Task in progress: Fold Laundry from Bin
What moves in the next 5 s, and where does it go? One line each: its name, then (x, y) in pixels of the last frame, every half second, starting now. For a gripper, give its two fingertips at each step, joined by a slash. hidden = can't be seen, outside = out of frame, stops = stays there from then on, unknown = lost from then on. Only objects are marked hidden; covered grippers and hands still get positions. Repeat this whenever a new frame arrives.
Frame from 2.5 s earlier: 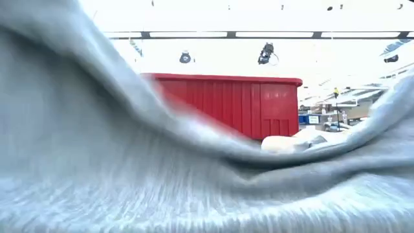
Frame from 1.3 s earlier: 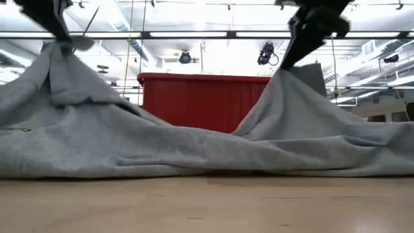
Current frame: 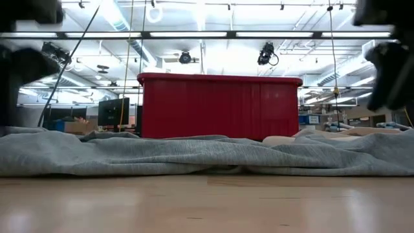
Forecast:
robot's left gripper: (7, 126)/outside outside outside (37, 87)/(20, 97) (43, 133)/(13, 142) (15, 159)/outside (13, 161)/outside (34, 110)/outside (178, 61)/(186, 68) (190, 86)/(194, 91) (177, 82)/(181, 88)
robot's right gripper: (389, 113)/(370, 112) outside outside (382, 96)/(365, 99) (353, 106)/(339, 108) outside outside outside (303, 1)/(300, 5) (270, 40)/(268, 45) (269, 24)/(263, 36)

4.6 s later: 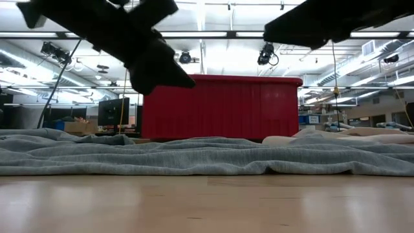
gray shirt: (207, 155) (207, 155) (207, 155) (207, 155) (207, 155) (207, 155) (207, 155) (207, 155) (207, 155) (206, 155) (195, 151)
robot's left gripper: (191, 81)/(194, 85) (177, 82)/(181, 88) (147, 77)/(151, 82) (99, 117)/(101, 120) (107, 128)/(112, 130) (107, 129)/(106, 125) (7, 125)/outside outside outside outside outside
robot's right gripper: (265, 32)/(264, 39) (269, 24)/(263, 35) (269, 26)/(263, 37) (260, 33)/(256, 40) (275, 42)/(269, 47) (308, 50)/(289, 57) (298, 50)/(284, 60) (294, 48)/(281, 57) (294, 49)/(282, 58) (294, 49)/(282, 58) (272, 63)/(261, 69)

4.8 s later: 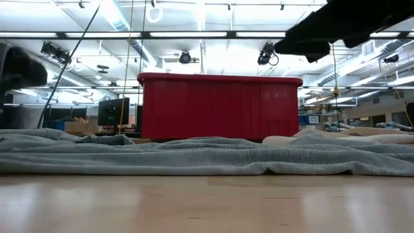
gray shirt: (204, 155) (181, 146) (158, 135) (160, 126) (161, 118) (164, 110) (175, 103) (186, 97) (196, 80) (192, 55) (19, 6)
robot's right gripper: (285, 40)/(274, 51) (227, 101)/(226, 91) (125, 89)/(150, 66) (146, 147)/(166, 116) (246, 170)/(245, 150) (317, 168)/(306, 148) (349, 147)/(348, 146) (397, 71)/(394, 70) outside outside outside

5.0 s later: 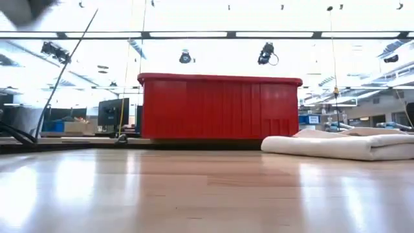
gray shirt: (19, 6) (201, 113) (188, 146) (195, 151) (202, 155) (204, 156) (204, 156) (204, 156) (193, 148) (192, 135) (201, 144)
robot's left gripper: outside (65, 28)/(64, 28) (93, 69)/(92, 69) (107, 78)/(101, 87) (76, 65)/(58, 57) outside (14, 115)/outside outside (70, 73)/(69, 72) (118, 52)/(119, 52) (105, 79)/(106, 79)
robot's right gripper: outside outside (392, 103)/(382, 99) (390, 107)/(377, 104) (396, 93)/(375, 97) (335, 53)/(326, 58) (310, 32)/(307, 38) (312, 41)/(308, 46) (312, 38)/(308, 44) (314, 36)/(308, 43) (310, 41)/(305, 48)

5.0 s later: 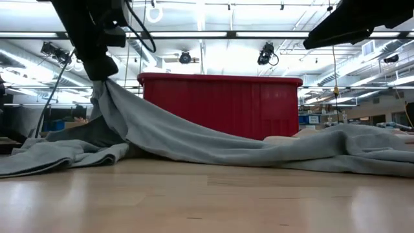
gray shirt: (201, 144) (204, 148) (207, 151) (207, 151) (206, 152) (202, 151) (201, 151) (201, 151) (199, 150) (183, 143) (164, 139)
robot's left gripper: (105, 79)/(106, 79) (98, 88)/(98, 90) (109, 65)/(105, 64) (49, 128)/(28, 127) outside outside (75, 121)/(56, 129) (95, 137)/(78, 147) (92, 143)/(91, 144) (85, 66)/(84, 65) (39, 23)/(37, 22)
robot's right gripper: (310, 41)/(305, 48) (325, 70)/(317, 75) (361, 124)/(352, 124) (373, 156)/(361, 152) outside/(399, 163) outside/(411, 132) (355, 90)/(348, 88) (338, 89)/(334, 88) (337, 86)/(333, 86) (352, 49)/(334, 57) (348, 49)/(332, 57)

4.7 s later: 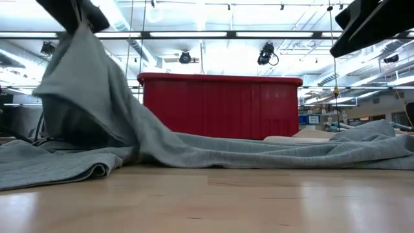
gray shirt: (173, 138) (158, 140) (148, 144) (160, 152) (165, 155) (165, 155) (165, 155) (161, 151) (162, 148) (168, 147) (175, 147)
robot's left gripper: (80, 39)/(80, 38) outside outside outside (19, 101)/(1, 101) (52, 131)/(31, 144) (55, 142)/(51, 145) (61, 83)/(60, 83) (56, 111)/(56, 110) (71, 98)/(73, 97) (91, 79)/(99, 70)
robot's right gripper: (351, 48)/(333, 56) (339, 52)/(325, 59) (333, 58)/(320, 64) (326, 56)/(315, 63) (314, 55)/(306, 62) (313, 64)/(305, 72) (307, 55)/(300, 64) (304, 47)/(297, 58) (304, 46)/(297, 57) (305, 42)/(298, 53) (303, 36)/(296, 49)

